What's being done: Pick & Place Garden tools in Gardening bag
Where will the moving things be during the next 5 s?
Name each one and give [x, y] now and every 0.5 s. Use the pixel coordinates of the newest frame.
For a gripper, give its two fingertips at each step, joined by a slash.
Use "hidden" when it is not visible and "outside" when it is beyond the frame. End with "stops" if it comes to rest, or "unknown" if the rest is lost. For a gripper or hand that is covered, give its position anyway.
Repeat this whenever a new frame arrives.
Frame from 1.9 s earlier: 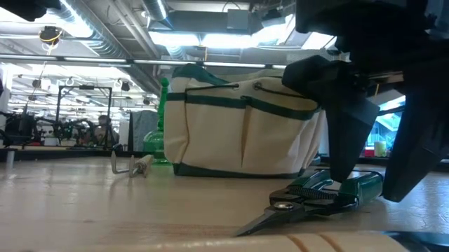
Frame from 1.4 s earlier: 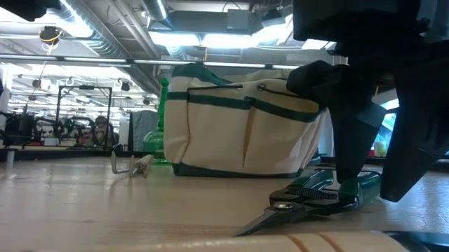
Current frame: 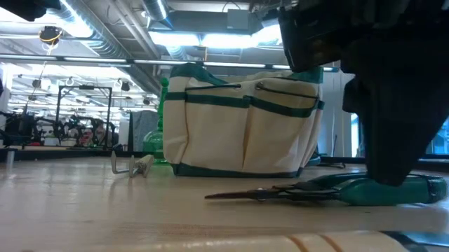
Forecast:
green-handled pruning shears: [338, 190] [351, 185] [364, 180] [362, 127] [337, 4] hidden hidden hidden hidden hidden hidden
robot's left gripper: outside outside outside outside [170, 3]/[170, 3] [178, 9]/[177, 8] [135, 10]/[135, 10] outside outside outside outside
robot's right gripper: [391, 187]/[380, 188] [400, 205]/[384, 201] [413, 224]/[406, 221] [441, 127]/[437, 128] outside outside outside outside outside outside outside

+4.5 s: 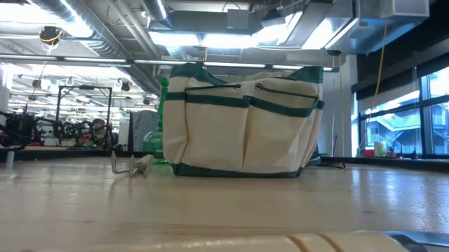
green-handled pruning shears: hidden hidden [246, 31] [247, 47] [249, 62] [251, 58] [253, 35] [289, 3] [271, 6] [239, 37] [241, 70]
robot's right gripper: outside outside [249, 30]/[250, 31] [252, 59]/[252, 60] [249, 68]/[250, 69] [251, 66]/[251, 66] [250, 27]/[250, 28] [310, 1]/[310, 2] [255, 6]/[255, 8] [249, 56]/[249, 58] [242, 76]/[242, 77]

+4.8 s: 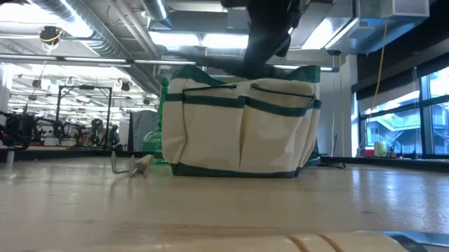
green-handled pruning shears: [233, 65] [252, 77] [254, 67] [270, 72] [279, 83] hidden hidden hidden hidden hidden hidden
beige and green gardening bag: [239, 122] [251, 122] [255, 122] [255, 122] [260, 122] [263, 124] [267, 125] [262, 125] [263, 125] stops
robot's right gripper: [245, 74]/[246, 75] [265, 84]/[265, 84] [262, 68]/[262, 69] [275, 80]/[276, 81] [287, 96]/[287, 96] [269, 98]/[269, 99] [281, 114]/[281, 115] [275, 119]/[275, 119] [282, 139]/[282, 139] [279, 140]/[280, 140] [283, 139]/[284, 141]

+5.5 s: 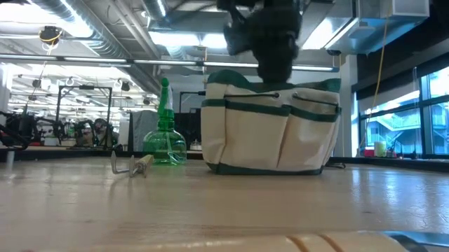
robot's left gripper: outside outside outside outside outside [236, 12]/[236, 12] [261, 51]/[259, 51] [262, 91]/[260, 98] [255, 98]/[253, 97] [256, 77]/[254, 71] [244, 88]/[242, 84]
robot's right gripper: [266, 101]/[267, 106] [259, 36]/[261, 49] outside outside outside outside outside outside outside stops

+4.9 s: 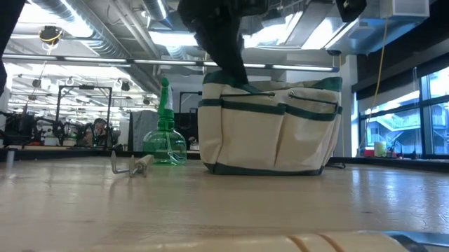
beige and green gardening bag: [269, 125] [268, 125] [263, 122] [244, 118] [237, 116] stops
robot's left gripper: [245, 87]/[243, 84] [243, 103]/[240, 99] [237, 94]/[237, 94] [228, 72]/[228, 72] [224, 77]/[221, 74] [237, 48]/[233, 36] [202, 21]/[211, 17] [169, 74]/[182, 66] [160, 92]/[174, 87] [164, 88]/[180, 82] [163, 88]/[180, 82]
robot's right gripper: outside outside outside outside outside outside outside outside/[308, 4] outside/[303, 16] stops

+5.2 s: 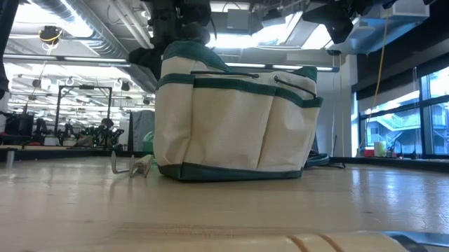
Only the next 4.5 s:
green spray bottle: [165, 130] [165, 130] [165, 130] [165, 130] [165, 129] [166, 120] [181, 89] [200, 52] [218, 26] [232, 40]
robot's left gripper: [164, 88]/[180, 83] [164, 95]/[180, 91] [162, 98]/[178, 94] [158, 98]/[172, 95] [161, 103]/[171, 101] [162, 103]/[164, 102] [162, 66]/[165, 64] [168, 37]/[170, 35] outside [204, 10]/[206, 5]

